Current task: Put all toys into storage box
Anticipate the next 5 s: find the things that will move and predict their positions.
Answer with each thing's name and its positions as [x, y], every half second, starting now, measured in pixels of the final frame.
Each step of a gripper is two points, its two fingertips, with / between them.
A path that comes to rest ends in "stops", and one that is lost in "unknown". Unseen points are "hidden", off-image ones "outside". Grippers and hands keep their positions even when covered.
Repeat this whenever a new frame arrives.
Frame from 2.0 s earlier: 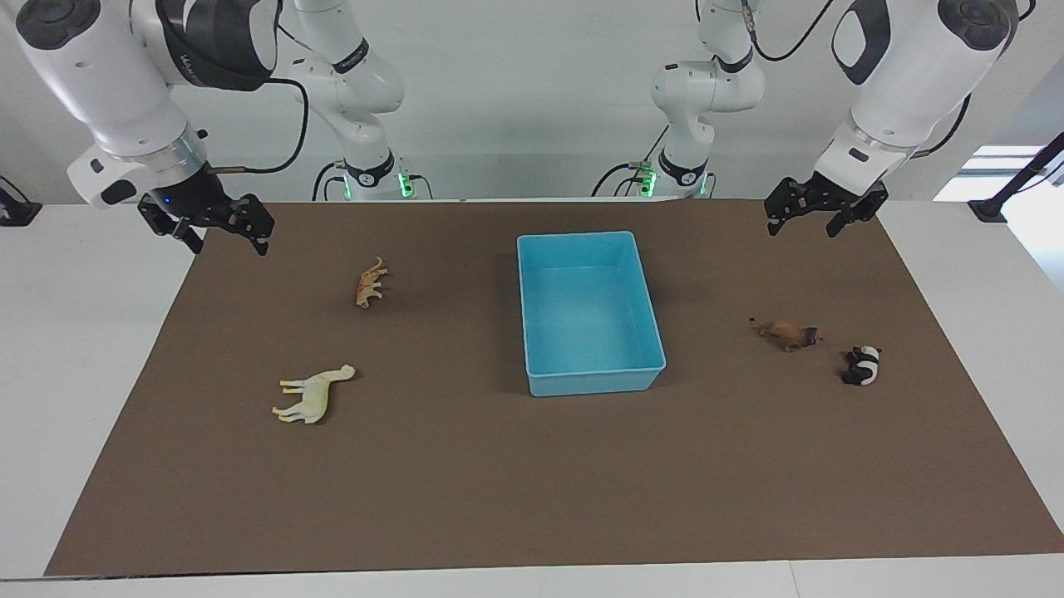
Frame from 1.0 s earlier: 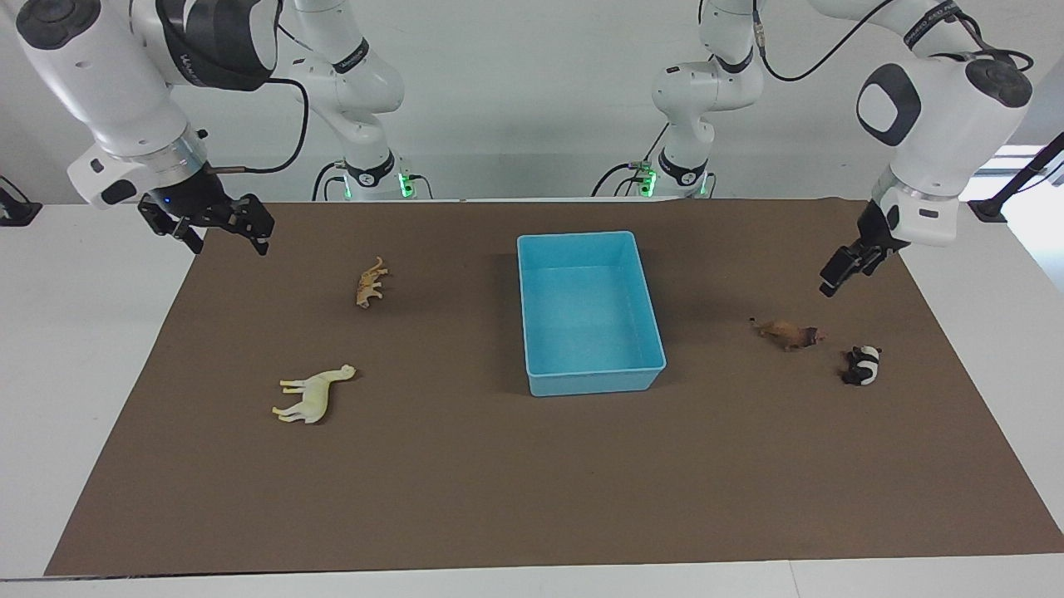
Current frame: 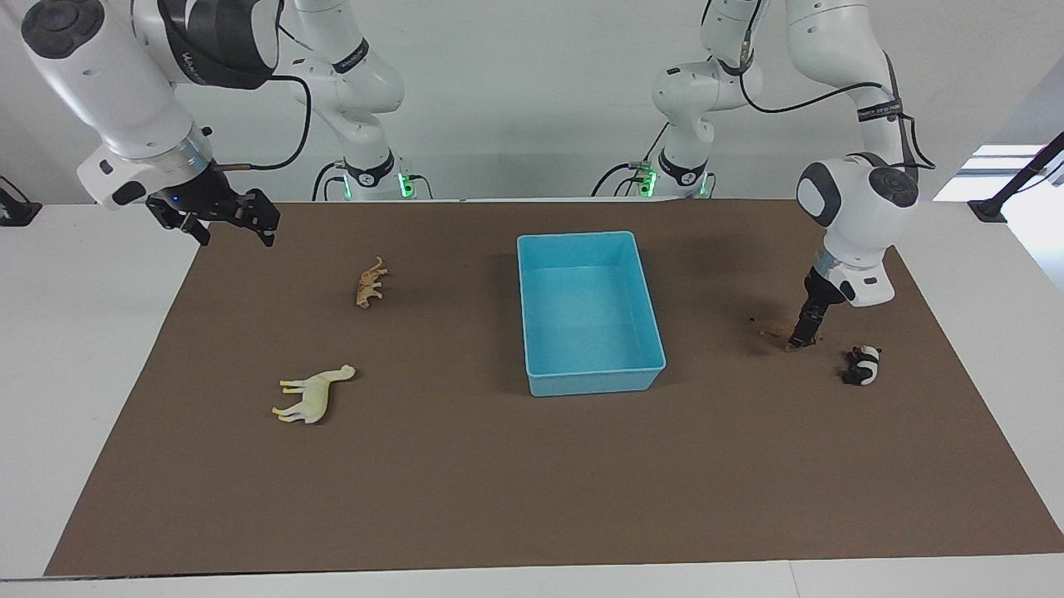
brown toy lion: [788, 334] [788, 334] [790, 334] [796, 321] [661, 291] [574, 297] stops
robot's left gripper: [798, 343]/[808, 313] [795, 347]/[805, 318] [794, 346]/[801, 327] [798, 336]/[804, 324] [661, 309]/[672, 298] [599, 299]/[621, 281] [704, 298]/[746, 284] [822, 320]/[870, 320] [872, 359]/[917, 360] [848, 367]/[900, 370] [837, 371]/[886, 373]
robot's right gripper: [208, 241]/[268, 242] [221, 315]/[279, 315] [244, 388]/[299, 380] [279, 423]/[331, 413] [276, 421]/[326, 411] [271, 419]/[322, 410] [273, 410]/[324, 401] [280, 410]/[330, 400] [283, 409]/[332, 400] stops

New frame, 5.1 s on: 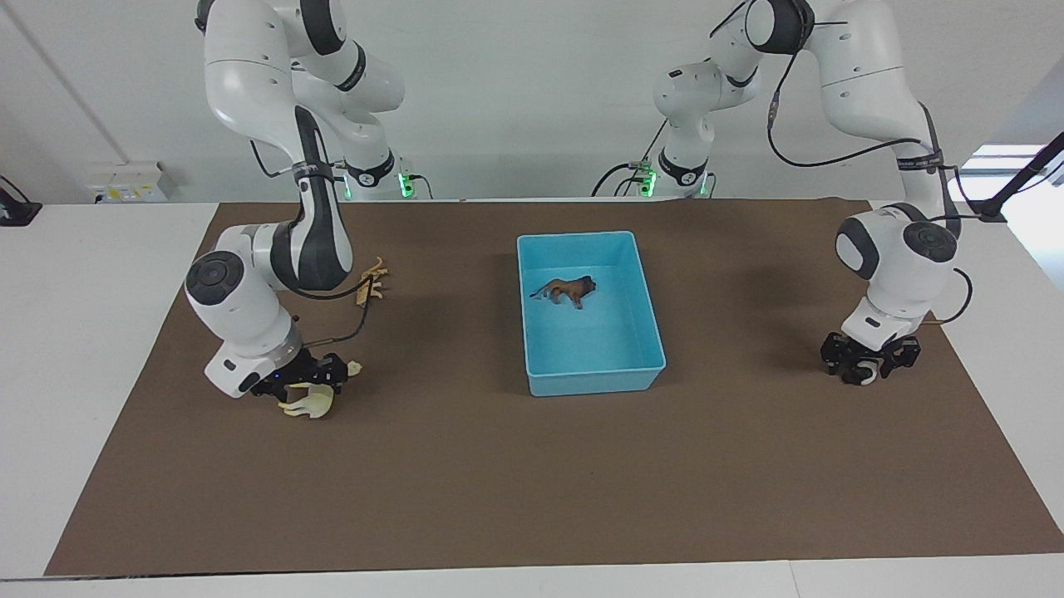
toy panda: [861, 365] [860, 365] [799, 334] [711, 309] [632, 310] [615, 311] stops
cream toy llama: [317, 392] [317, 392] [318, 390] [357, 372] [427, 339] [550, 295] [596, 305] [568, 331] stops
robot's left gripper: [836, 371]/[885, 374] [850, 373]/[880, 373] [815, 355]/[841, 351] [657, 300]/[681, 291] [621, 285]/[660, 269] [759, 245]/[794, 229] [786, 234]/[833, 226] [789, 230]/[840, 225] [781, 233]/[833, 229] stops
robot's right gripper: [285, 399]/[336, 391] [295, 396]/[344, 390] [308, 396]/[345, 393] [303, 378]/[326, 377] [403, 343]/[425, 347] [549, 295]/[570, 298] [580, 279]/[618, 285] [481, 307]/[531, 314] [406, 307]/[457, 308] [370, 311]/[417, 310] [353, 292]/[396, 294]

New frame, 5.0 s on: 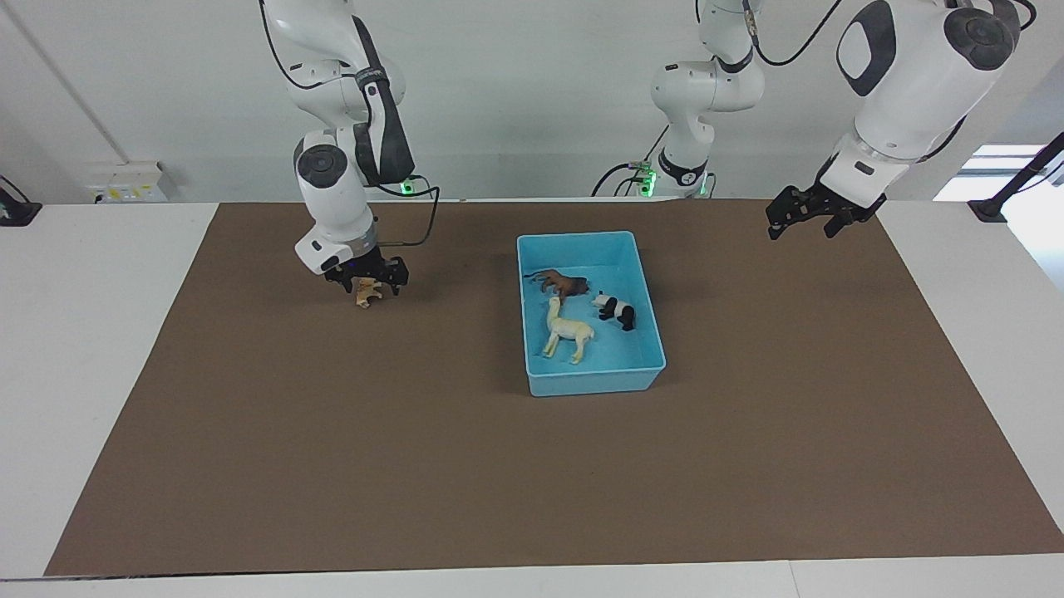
orange toy tiger: [371, 284] [370, 284] [369, 284] [368, 285] [363, 286] [382, 285] [470, 278] [574, 285] [593, 312] stops
robot's right gripper: [352, 291]/[396, 293] [339, 287]/[381, 291] [339, 286]/[381, 290] [341, 286]/[382, 289] [352, 290]/[375, 292] [356, 294]/[370, 295] [473, 278]/[487, 281] [559, 281]/[586, 285] [436, 282]/[486, 291] [259, 255]/[317, 252] [205, 262]/[263, 263]

